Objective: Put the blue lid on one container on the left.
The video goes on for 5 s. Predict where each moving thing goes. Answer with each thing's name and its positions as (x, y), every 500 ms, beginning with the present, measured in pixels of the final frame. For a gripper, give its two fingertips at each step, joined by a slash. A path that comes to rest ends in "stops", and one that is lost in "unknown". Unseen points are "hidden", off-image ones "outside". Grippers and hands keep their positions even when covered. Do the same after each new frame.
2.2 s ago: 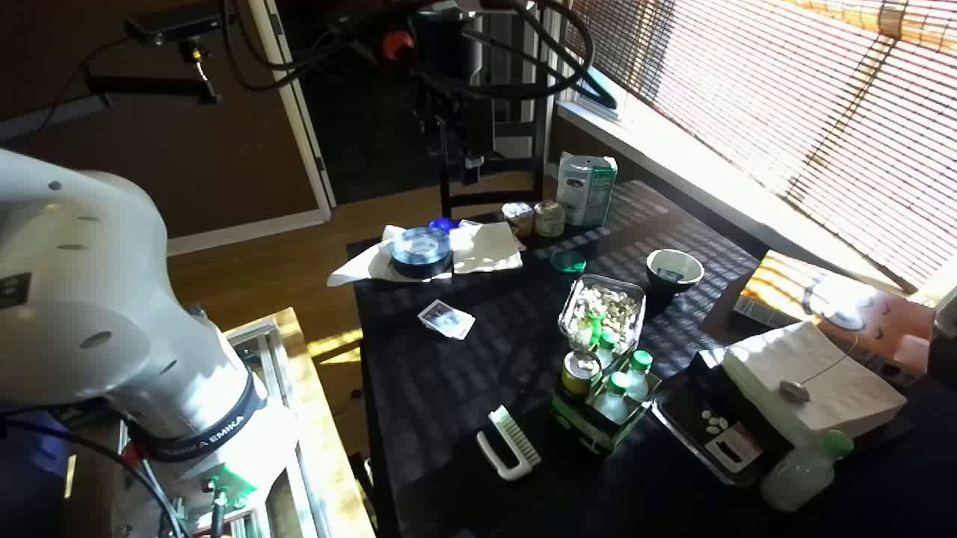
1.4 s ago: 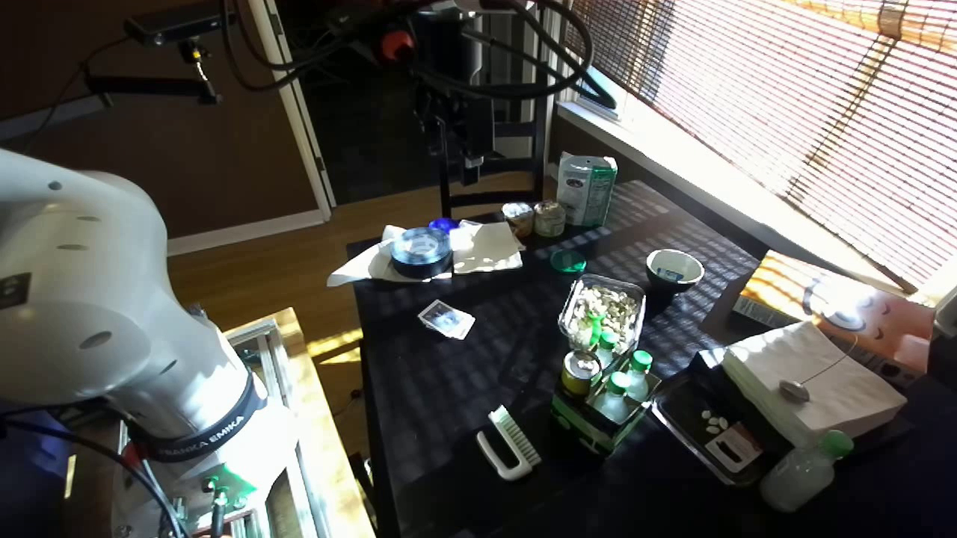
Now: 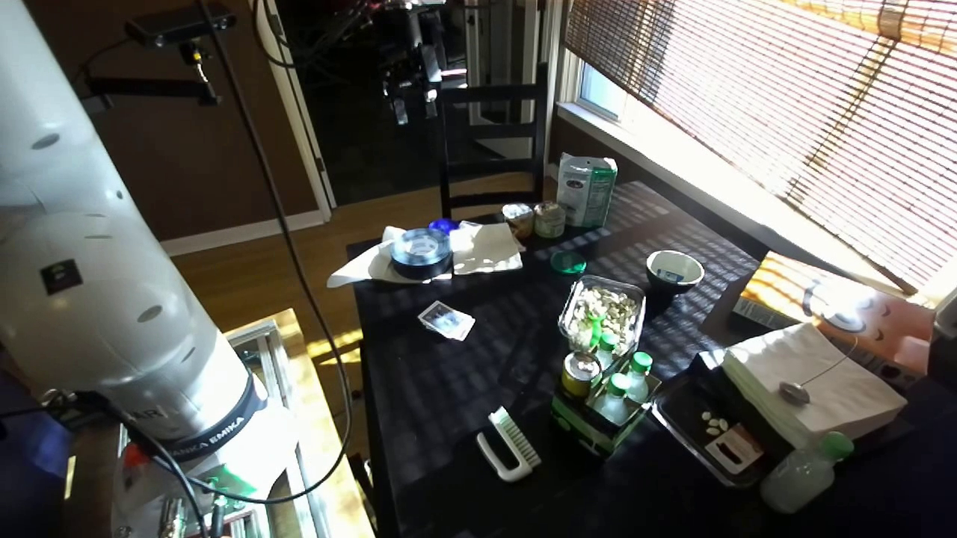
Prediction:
gripper: (433, 114)/(408, 121) (413, 132)/(393, 142) (414, 137)/(399, 147) (405, 160)/(399, 168) (382, 163)/(380, 173) (377, 169)/(376, 184) (377, 169)/(376, 184) (403, 169)/(398, 184) (421, 179)/(404, 196) (410, 190)/(401, 200) (413, 191)/(406, 200)

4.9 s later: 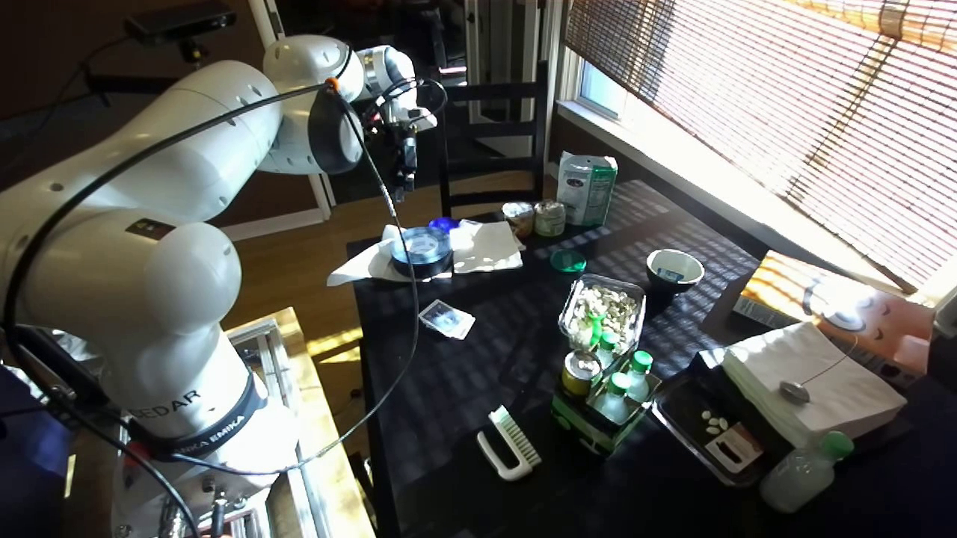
blue lid: (443, 229) (443, 229) (443, 229) (443, 229) (443, 229) (443, 229) (443, 229) (443, 229) (443, 226) (448, 207) (474, 186)
gripper: (412, 191)/(404, 200) (419, 199)/(413, 201) (429, 209)/(423, 210) (434, 210)/(428, 211) (431, 209)/(425, 211) (434, 207)/(427, 209) (444, 215)/(436, 217) (444, 221)/(440, 222) (441, 218)/(440, 218) (443, 194)/(443, 194) (474, 174)/(474, 174)

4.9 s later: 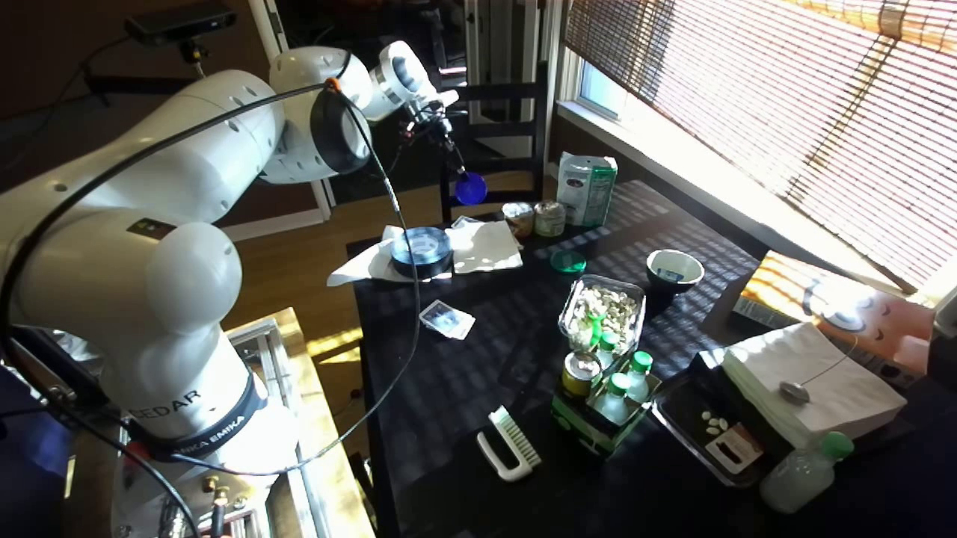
blue lid: (470, 188) (504, 175) (505, 202) (504, 197) (499, 196) (502, 194) (505, 193) (510, 193) (514, 195) (512, 200) (514, 204)
gripper: (469, 177)/(469, 177) (500, 163)/(500, 163) (502, 189)/(502, 189) (499, 186)/(499, 186) (494, 186)/(494, 186) (500, 182)/(499, 182) (500, 182)/(499, 182) (503, 182)/(503, 183) (507, 185)/(506, 186) (503, 190)/(502, 191) (507, 194)/(506, 195)

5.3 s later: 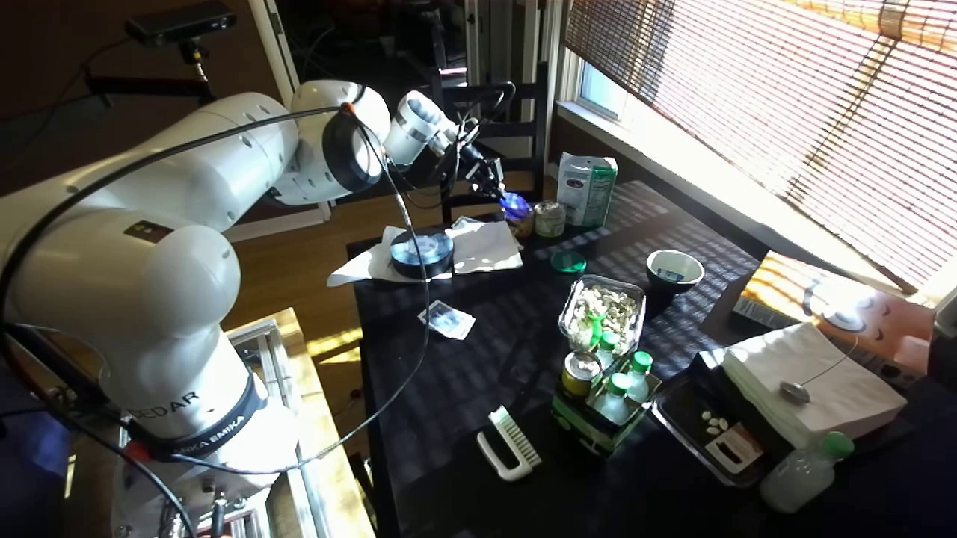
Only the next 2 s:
gripper: (508, 195)/(508, 195) (510, 196)/(510, 197) (509, 191)/(498, 201) (507, 171)/(486, 184) (530, 155)/(508, 160)

